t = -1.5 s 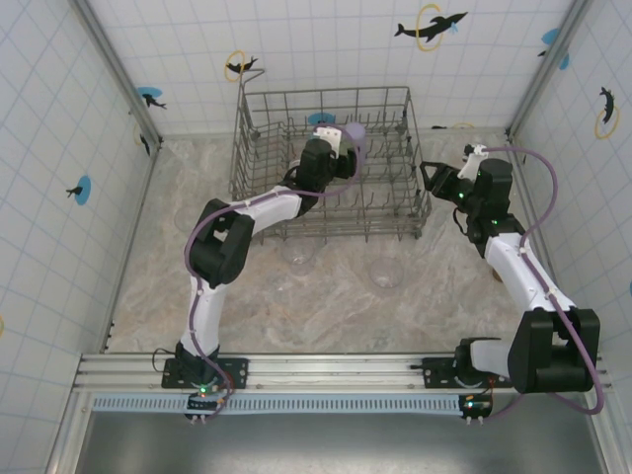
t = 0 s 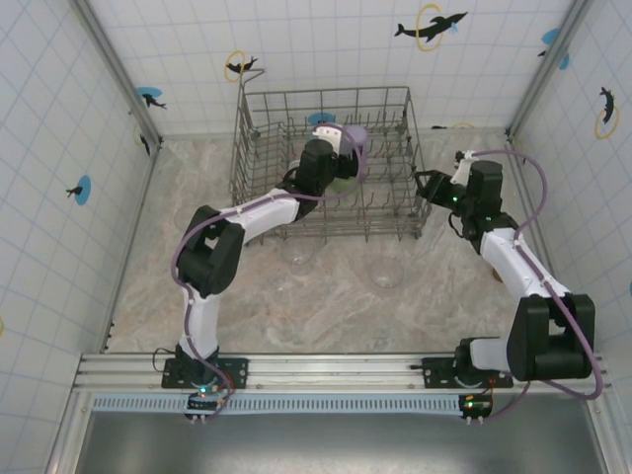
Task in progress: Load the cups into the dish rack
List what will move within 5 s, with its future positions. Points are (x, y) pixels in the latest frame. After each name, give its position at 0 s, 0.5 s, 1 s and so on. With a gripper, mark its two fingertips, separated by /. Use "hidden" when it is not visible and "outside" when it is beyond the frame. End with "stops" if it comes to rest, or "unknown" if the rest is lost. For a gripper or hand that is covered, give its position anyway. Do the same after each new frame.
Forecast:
grey wire dish rack: (329, 166) (329, 166) (329, 166) (329, 166) (324, 166) (306, 164) stops
green cup: (345, 181) (345, 181) (345, 181) (345, 181) (340, 180) (324, 179) stops
robot's left gripper: (329, 143)/(361, 149) (306, 139)/(341, 144) (283, 151)/(320, 154) (269, 164)/(306, 167) (262, 171)/(299, 173) (257, 175)/(294, 176) (260, 176)/(297, 179) (270, 179)/(304, 182) (282, 183)/(314, 189) stops
robot's right gripper: (416, 174)/(432, 180) (402, 178)/(419, 182) (402, 172)/(420, 177) (412, 172)/(431, 177) (397, 177)/(416, 182) (374, 177)/(393, 180) (415, 160)/(438, 166) (479, 214)/(503, 226) (488, 244)/(509, 258) (486, 244)/(501, 254) (494, 247)/(495, 248)

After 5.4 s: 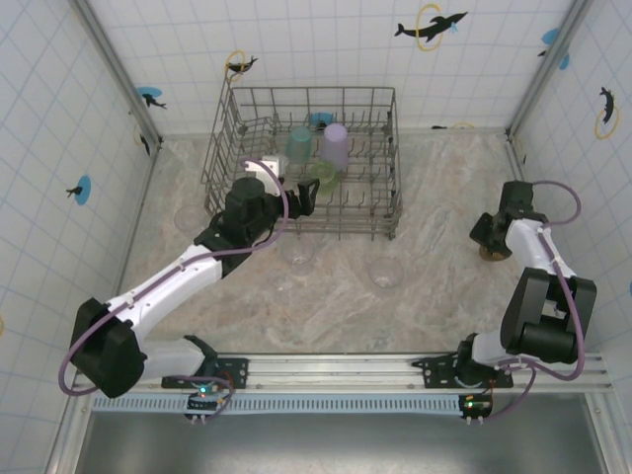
amber cup: (496, 246) (470, 211) (445, 176) (410, 159) (376, 152) (366, 148) (362, 145) (357, 145) (354, 144) (356, 141) (358, 139)
robot's left gripper: (285, 178)/(317, 182) (292, 161)/(325, 162) (303, 150)/(335, 149) (305, 142)/(332, 135) (321, 141)/(341, 128) (326, 138)/(340, 121) (333, 139)/(345, 120) (339, 141)/(350, 122) (344, 140)/(350, 126) (344, 138)/(349, 127) (350, 130)/(356, 121)
robot's right gripper: (483, 238)/(484, 239) (458, 197)/(460, 198) (437, 168)/(438, 169) (407, 149)/(408, 150) (374, 150)/(374, 150) (367, 144)/(367, 145) (366, 137)/(366, 137) (360, 137)/(360, 137) (356, 140)/(355, 140) (355, 140)/(355, 140) (358, 143)/(358, 145)

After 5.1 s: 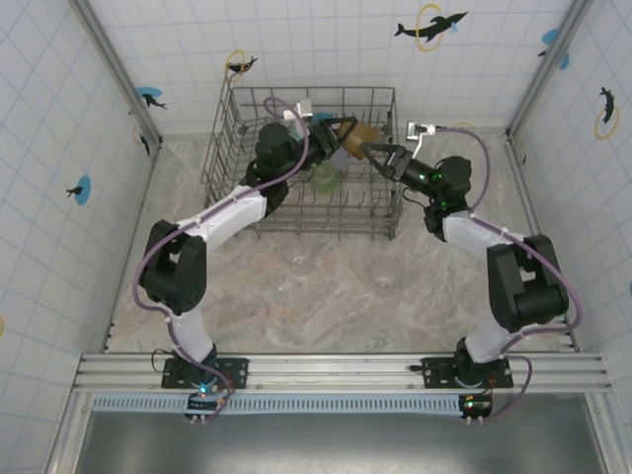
amber cup: (358, 138) (363, 136) (365, 140) (371, 138) (374, 147) (373, 155) (372, 164) (370, 172) (370, 174) stops
robot's left gripper: (349, 130)/(356, 121) (349, 125)/(359, 118) (351, 130)/(365, 125) (359, 125)/(376, 123) (362, 132)/(381, 134) (362, 141)/(381, 144) (362, 146)/(381, 150) (367, 156)/(385, 162) (362, 153)/(386, 160) (361, 151)/(391, 158) (349, 119)/(384, 123)
robot's right gripper: (362, 144)/(363, 147) (382, 157)/(390, 161) (399, 173)/(419, 182) (411, 189)/(435, 199) (416, 192)/(442, 202) stops

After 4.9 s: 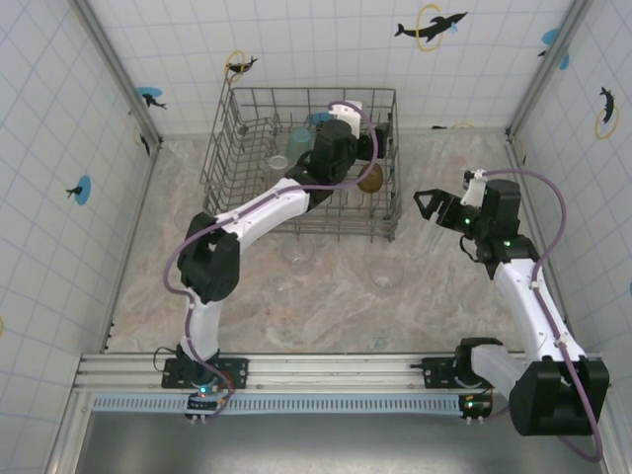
grey wire dish rack: (306, 165) (306, 165) (306, 165) (306, 165) (306, 165) (312, 165) (318, 164) stops
amber cup: (370, 178) (370, 178) (370, 178) (370, 178) (370, 178) (375, 177) (381, 175) stops
large clear cup: (385, 274) (385, 274) (385, 274) (385, 274) (385, 274) (385, 274) (385, 274) (386, 274) (388, 274) (395, 267) (402, 259)
green cup: hidden hidden hidden (324, 179) (324, 179) (329, 178) (335, 178) stops
robot's left gripper: (354, 122)/(389, 127) (300, 134)/(337, 133) (233, 143)/(269, 131) (196, 153)/(230, 137) (193, 156)/(227, 141) (207, 151)/(240, 139) (221, 151)/(254, 141) (229, 153)/(262, 145) (219, 154)/(255, 145) (227, 158)/(260, 148) (230, 160)/(263, 150)
robot's right gripper: (416, 195)/(441, 204) (409, 201)/(435, 210) (397, 214)/(426, 221) (396, 227)/(427, 234) (395, 242)/(426, 248) (394, 254)/(425, 260) (391, 258)/(421, 263) (392, 266)/(416, 268) (396, 271)/(405, 272) (402, 272)/(403, 272) (412, 258)/(413, 258)

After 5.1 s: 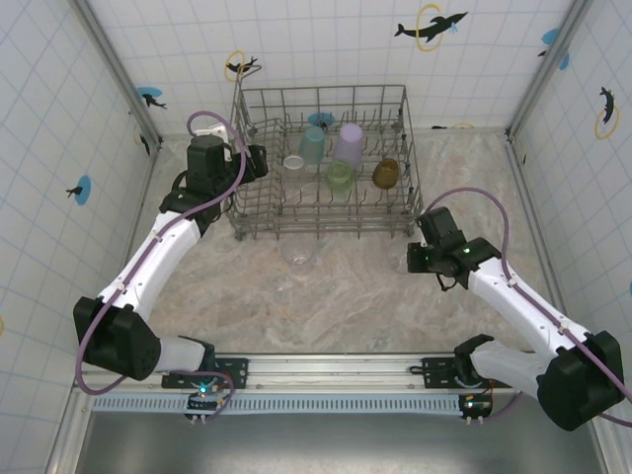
large clear cup: (404, 257) (405, 234) (407, 211) (403, 187) (381, 165) (357, 160) (335, 150) (322, 147) (316, 146) (312, 145) (310, 144)
robot's left gripper: (231, 160)/(264, 150) (231, 161)/(264, 151) (231, 163)/(264, 153) (233, 161)/(266, 152) (246, 153)/(277, 143) (269, 152)/(294, 140) (284, 144)/(301, 128) (290, 144)/(302, 126) (295, 148)/(306, 129) (299, 148)/(306, 131) (299, 143)/(303, 128)
robot's right gripper: (414, 256)/(416, 256) (431, 230)/(433, 230) (441, 203)/(443, 203) (422, 185)/(424, 185) (397, 164)/(398, 164) (370, 161)/(371, 161) (347, 151)/(347, 152) (328, 152)/(328, 153) (321, 146)/(322, 147) (318, 147)/(318, 148) (316, 148)/(316, 148)

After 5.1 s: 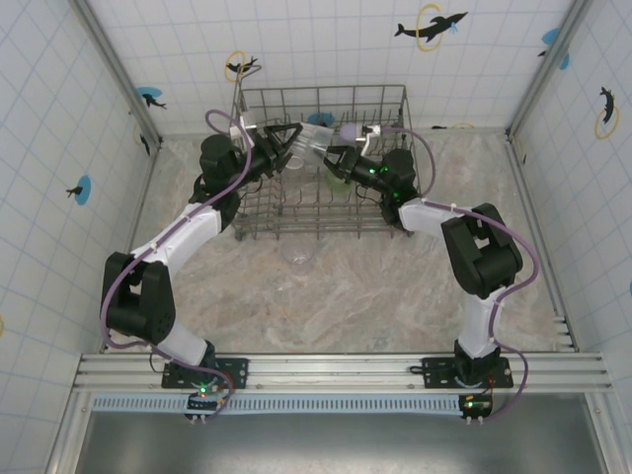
large clear cup: (310, 143) (313, 146) (285, 142) (260, 146) (255, 150) (261, 155) (262, 158) hidden hidden hidden hidden
robot's left gripper: (299, 143)/(302, 129) (298, 142)/(306, 131) (264, 124)/(283, 117) (242, 139)/(266, 138) (243, 139)/(268, 141) (244, 142)/(268, 146) (245, 144)/(269, 147) (250, 149)/(273, 151) (248, 150)/(272, 152) (243, 152)/(266, 153) (243, 162)/(267, 163)
robot's right gripper: (316, 148)/(316, 149) (315, 152)/(318, 158) (341, 152)/(350, 159) (353, 168)/(367, 174) (363, 179)/(379, 184) (368, 182)/(384, 187) (368, 184)/(384, 189) stops

